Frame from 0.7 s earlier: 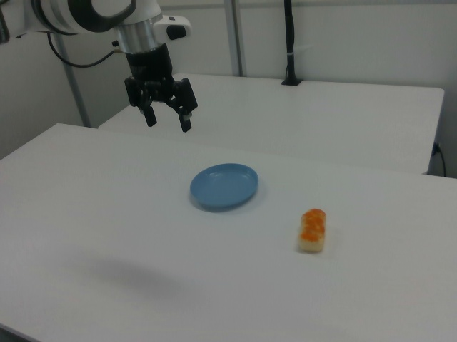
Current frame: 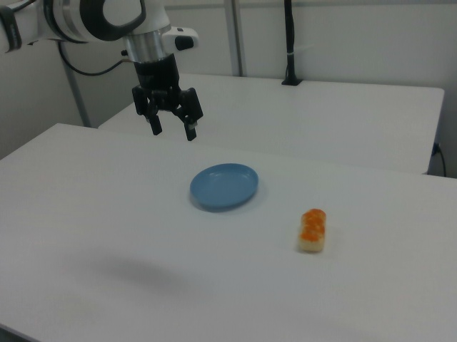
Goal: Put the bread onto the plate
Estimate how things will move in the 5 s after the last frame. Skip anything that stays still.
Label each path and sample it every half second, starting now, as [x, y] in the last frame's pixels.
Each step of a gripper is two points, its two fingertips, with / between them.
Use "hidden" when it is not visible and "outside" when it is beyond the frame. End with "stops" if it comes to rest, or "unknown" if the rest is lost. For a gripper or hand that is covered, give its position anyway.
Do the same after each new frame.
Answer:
bread with orange top: [312, 230] [312, 230] [312, 230] [312, 230] [312, 230] [305, 220] [296, 209] [274, 192] [224, 166] [225, 178] [226, 183]
gripper: [191, 139]/[160, 134] [190, 139]/[159, 134] [197, 140]/[166, 135] [259, 161]/[221, 158] [314, 209]/[276, 208] [320, 221]/[287, 215] [319, 230]/[301, 227] [279, 186]/[264, 182] [226, 165]/[215, 160] [230, 179]/[218, 174] [236, 182]/[214, 173]

